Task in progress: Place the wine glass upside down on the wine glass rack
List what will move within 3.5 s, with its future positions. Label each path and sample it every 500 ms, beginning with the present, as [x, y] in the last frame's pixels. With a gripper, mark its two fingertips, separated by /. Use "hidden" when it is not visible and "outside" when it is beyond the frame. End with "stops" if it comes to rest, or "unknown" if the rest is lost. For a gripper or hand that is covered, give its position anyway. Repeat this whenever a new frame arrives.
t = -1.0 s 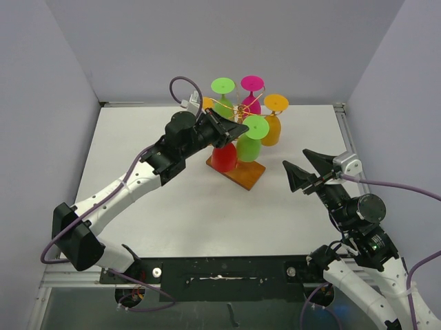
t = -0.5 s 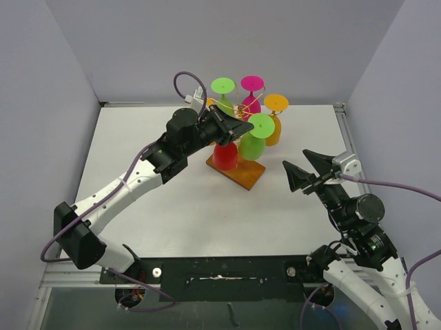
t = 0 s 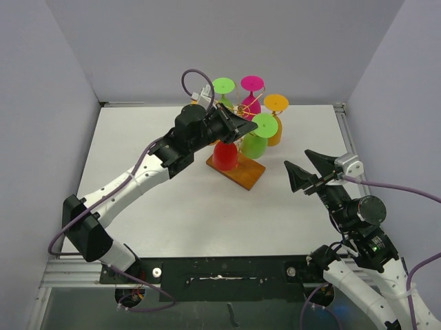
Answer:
green plastic wine glass: [259, 135] [256, 131] [256, 145] [260, 146] stops
robot's left gripper: [255, 124]/[255, 124] [255, 120]/[255, 120] [254, 122]/[256, 121] [250, 120]/[256, 117] [244, 116]/[254, 112] [185, 111]/[201, 108] [146, 160]/[164, 159] [126, 154]/[146, 154]
robot's right gripper: [286, 158]/[303, 149] [288, 158]/[304, 150] [287, 158]/[305, 150] [287, 159]/[304, 150] [285, 157]/[306, 148] [294, 153]/[320, 151] [313, 155]/[340, 159] [320, 157]/[347, 162]

